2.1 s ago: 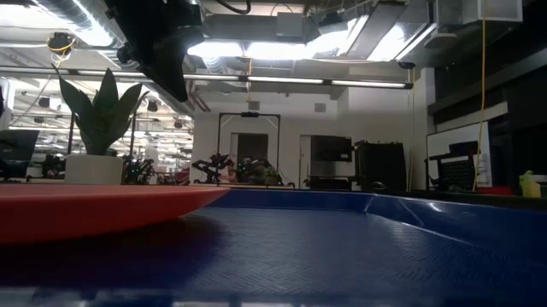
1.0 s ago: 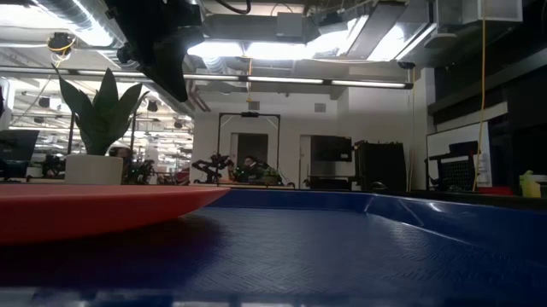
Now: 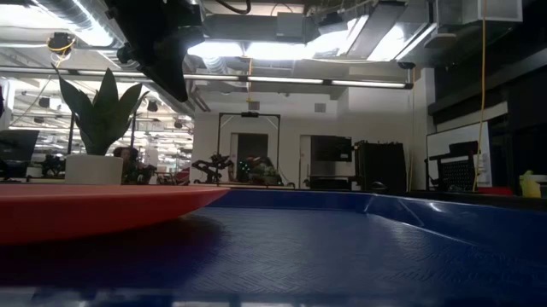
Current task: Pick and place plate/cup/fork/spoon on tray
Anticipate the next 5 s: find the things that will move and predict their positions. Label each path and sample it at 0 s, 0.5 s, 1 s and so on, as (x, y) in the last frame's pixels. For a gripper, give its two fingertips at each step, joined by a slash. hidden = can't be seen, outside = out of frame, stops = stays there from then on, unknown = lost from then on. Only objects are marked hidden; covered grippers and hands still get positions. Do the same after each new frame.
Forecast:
light blue cup: hidden hidden hidden hidden (484, 3) (362, 52) (324, 123) (322, 151) (324, 155) stops
robot's right gripper: outside outside outside outside outside (355, 60)/(355, 61) (319, 119)/(320, 119) (319, 133)/(322, 136) (316, 133)/(320, 135) (312, 116)/(319, 120) (390, 65)/(396, 65)

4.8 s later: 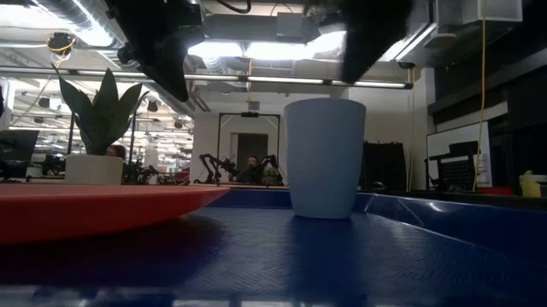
metal spoon: hidden hidden hidden hidden hidden hidden hidden hidden hidden (386, 68) (351, 19)
robot's right gripper: (340, 84)/(346, 86) (432, 67)/(439, 66) (430, 82)/(437, 79) (439, 120)/(447, 119) (415, 163)/(424, 162) (399, 192)/(407, 191) (398, 209)/(406, 208) (400, 210)/(401, 210) (378, 170)/(378, 170) (372, 88)/(372, 88) (362, 3)/(362, 3)

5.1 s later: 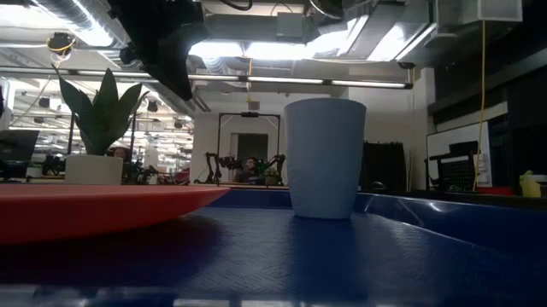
metal spoon: (342, 7) (432, 130) (419, 202) (429, 205) (428, 230) (427, 236) stops
robot's right gripper: outside (425, 129)/(425, 129) (373, 206)/(375, 207) (390, 209)/(401, 211) (401, 209)/(418, 213) outside outside outside outside outside outside

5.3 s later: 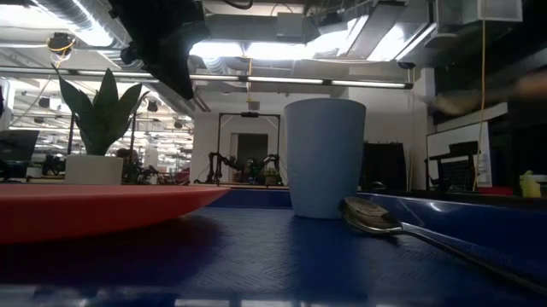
fork with peach handle: (509, 94) (421, 139) (376, 204) (389, 238) (396, 248) (389, 258) stops
robot's right gripper: outside (321, 94)/(344, 107) (257, 205)/(278, 213) (294, 215)/(327, 226) (297, 214)/(335, 226) (290, 182)/(343, 202) outside outside outside (491, 102)/(443, 126) (483, 71)/(450, 93)

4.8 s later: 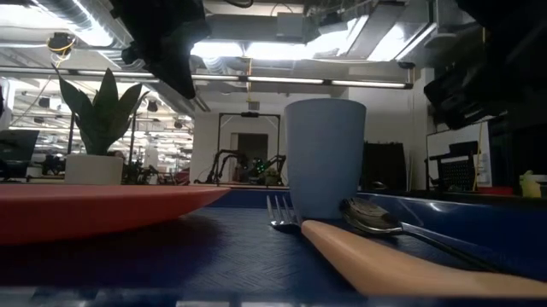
robot's left gripper: (193, 97)/(193, 97) (194, 96)/(194, 96) (195, 96)/(195, 96) (195, 96)/(195, 96) (195, 96)/(195, 96) (195, 96)/(195, 96) (195, 95)/(195, 95) (203, 72)/(204, 72) (187, 43)/(188, 43) (140, 36)/(138, 35) (131, 66)/(130, 66)
robot's right gripper: (495, 73)/(457, 96) (463, 77)/(438, 95) (443, 84)/(424, 93) (432, 89)/(421, 98) (451, 79)/(438, 89) (456, 63)/(441, 74) stops

